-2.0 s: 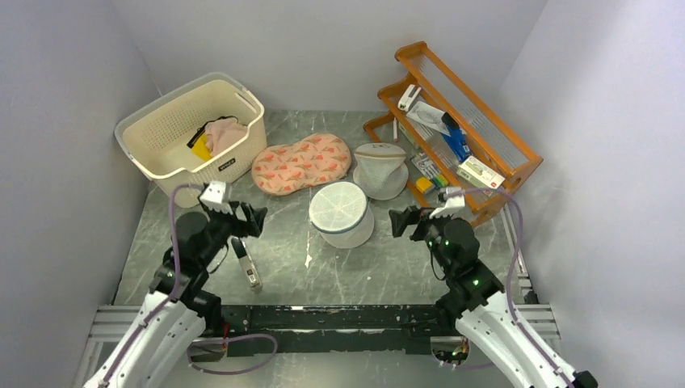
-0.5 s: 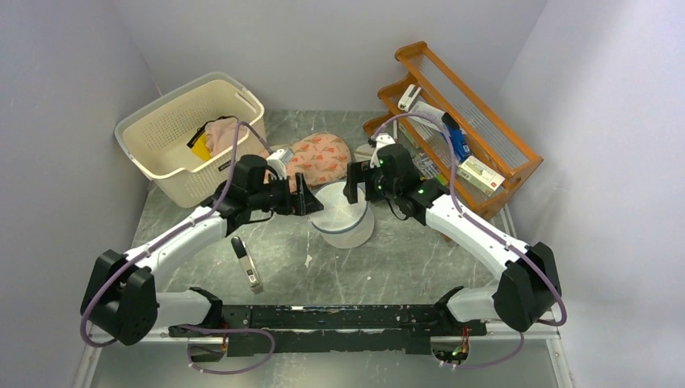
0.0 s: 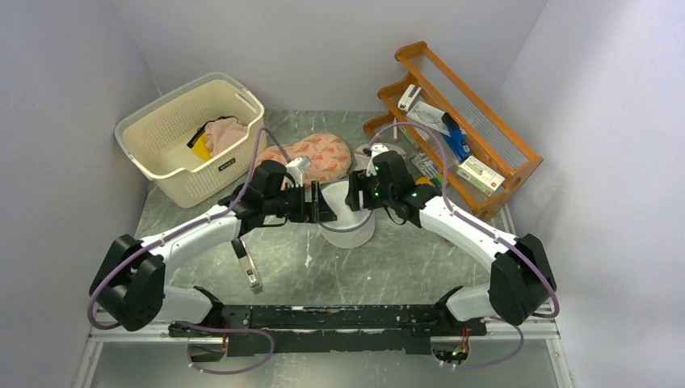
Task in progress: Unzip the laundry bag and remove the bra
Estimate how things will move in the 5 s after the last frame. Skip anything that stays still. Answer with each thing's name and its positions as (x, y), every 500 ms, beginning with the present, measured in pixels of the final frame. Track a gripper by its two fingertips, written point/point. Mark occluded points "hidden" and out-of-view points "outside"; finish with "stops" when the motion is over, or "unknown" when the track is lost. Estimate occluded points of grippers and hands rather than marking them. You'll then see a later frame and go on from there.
white cylindrical mesh laundry bag: (344, 214) (340, 211) (337, 207) (337, 207) (324, 209) (322, 213) stops
robot's left gripper: (318, 217)/(336, 218) (318, 216)/(331, 217) (307, 217)/(329, 217) (308, 210)/(322, 208) (315, 213)/(315, 213) (311, 216)/(311, 216) (314, 214)/(314, 214) (314, 214)/(314, 214) (313, 214)/(313, 214) (311, 214)/(311, 214) (307, 215)/(307, 215)
robot's right gripper: (346, 201)/(366, 196) (335, 190)/(348, 186) (332, 190)/(353, 182) (338, 197)/(360, 189) (325, 193)/(344, 187) (328, 191)/(353, 181) (312, 248)/(326, 240) (312, 238)/(323, 234) (315, 233)/(320, 232) (319, 233)/(320, 233) (345, 227)/(346, 227)

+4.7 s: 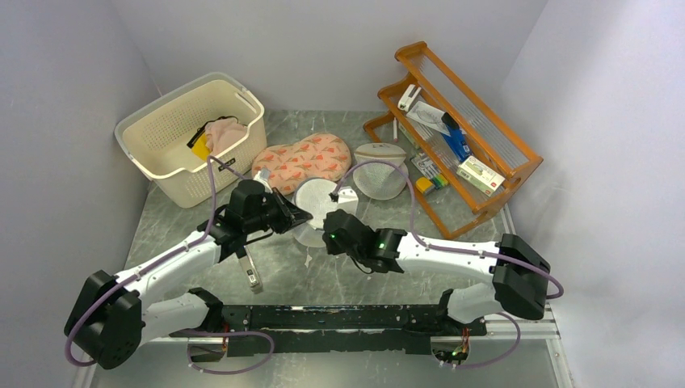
robot's left gripper: (310, 216)/(310, 216) (306, 216)/(306, 216) (289, 214)/(308, 208) (305, 198)/(325, 208) (321, 211)/(340, 229) (326, 215)/(334, 223) (328, 218)/(328, 218) (318, 216)/(331, 226) (327, 217)/(330, 220) (325, 217)/(326, 218) (316, 210)/(326, 217)
robot's right gripper: (325, 235)/(326, 235) (350, 223)/(351, 223) (344, 225)/(345, 224) (343, 223)/(344, 223) (342, 221)/(343, 221) (341, 222)/(342, 221) (351, 211)/(352, 211) (346, 212)/(346, 212) (350, 212)/(352, 211) (343, 209)/(348, 207) (334, 222)/(336, 221)

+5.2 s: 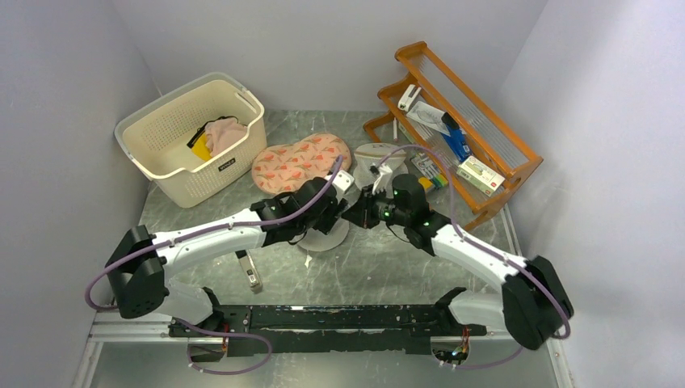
white cylindrical mesh laundry bag: (322, 221) (324, 222) (323, 225) (321, 235) (320, 242) stops
robot's left gripper: (319, 205)/(334, 217) (329, 200)/(348, 217) (338, 211)/(340, 213) (329, 219)/(329, 219) (325, 229)/(325, 229) (326, 231)/(326, 231) (327, 231)/(327, 231) (327, 232)/(327, 232) (328, 232)/(328, 232) (329, 231)/(329, 232) (331, 214)/(337, 234)
robot's right gripper: (342, 215)/(344, 214) (369, 204)/(372, 204) (360, 214)/(368, 212) (346, 213)/(353, 206) (343, 222)/(345, 213) (342, 231)/(344, 223) (343, 231)/(344, 228) (340, 233)/(341, 230) (341, 231)/(341, 230) (347, 221)/(348, 220) (342, 226)/(343, 225)

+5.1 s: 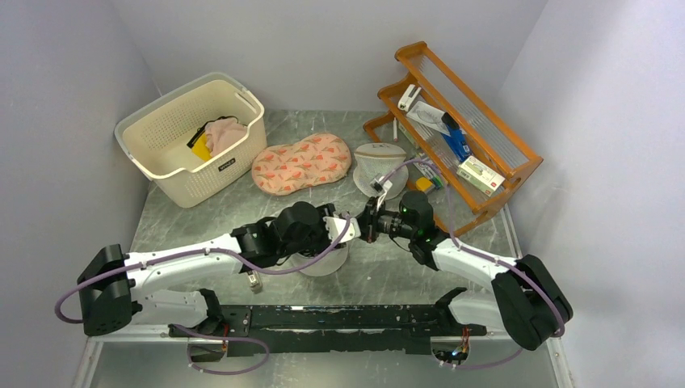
robot's left gripper: (331, 215)/(337, 235) (330, 218)/(332, 225) (328, 218)/(328, 218) (329, 219)/(329, 219) (326, 218)/(327, 220) (324, 211)/(330, 227) (326, 218)/(326, 218) (324, 213)/(324, 213) (318, 206)/(323, 215) (320, 208)/(326, 221) (324, 217)/(324, 217)
robot's right gripper: (341, 227)/(341, 227) (337, 231)/(338, 230) (340, 222)/(340, 221) (343, 217)/(343, 216) (344, 213)/(345, 213) (340, 223)/(340, 222) (334, 223)/(335, 223) (343, 212)/(343, 212) stops

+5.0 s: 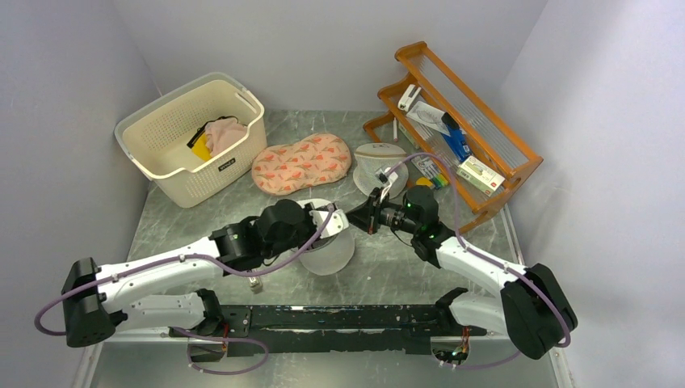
grey bra with black straps: hidden (326, 247) (322, 241) (322, 232) (321, 234) (327, 237) (333, 240) stops
robot's left gripper: (324, 217)/(324, 217) (327, 227)/(327, 227) (327, 202)/(327, 202) (330, 206)/(330, 206) (327, 202)/(327, 202) (317, 202)/(317, 202) (294, 205)/(294, 205) (270, 195)/(284, 199) (306, 206)/(317, 208) (350, 228)/(352, 229) (351, 225)/(355, 226)
robot's right gripper: (343, 215)/(343, 215) (340, 215)/(341, 215) (343, 206)/(356, 200) (348, 213)/(366, 206) (334, 237)/(354, 230) (361, 237)/(362, 236) (359, 224)/(360, 224) stops

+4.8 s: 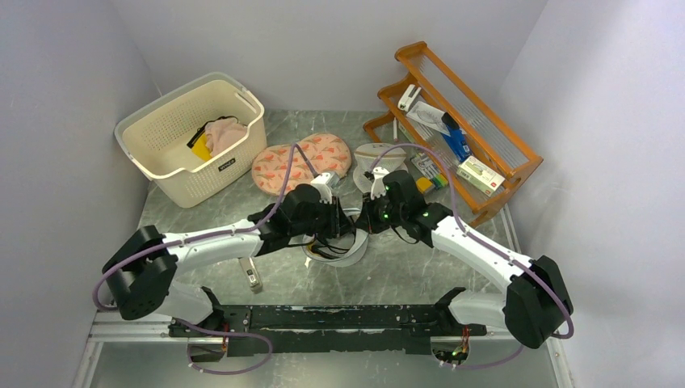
grey bra with black straps: (335, 239) (336, 239) (337, 238) (337, 237) (338, 231) (338, 222) (334, 206) (300, 151) (239, 136) (211, 131) (205, 129)
robot's left gripper: (351, 227)/(354, 227) (350, 227)/(358, 228) (358, 224)/(359, 224) (348, 222)/(348, 222) (352, 220)/(352, 220) (356, 192)/(356, 192) (348, 162)/(348, 162) (296, 103)/(296, 103) (207, 48)/(207, 48) (157, 39)/(157, 39) (178, 99)/(206, 88)

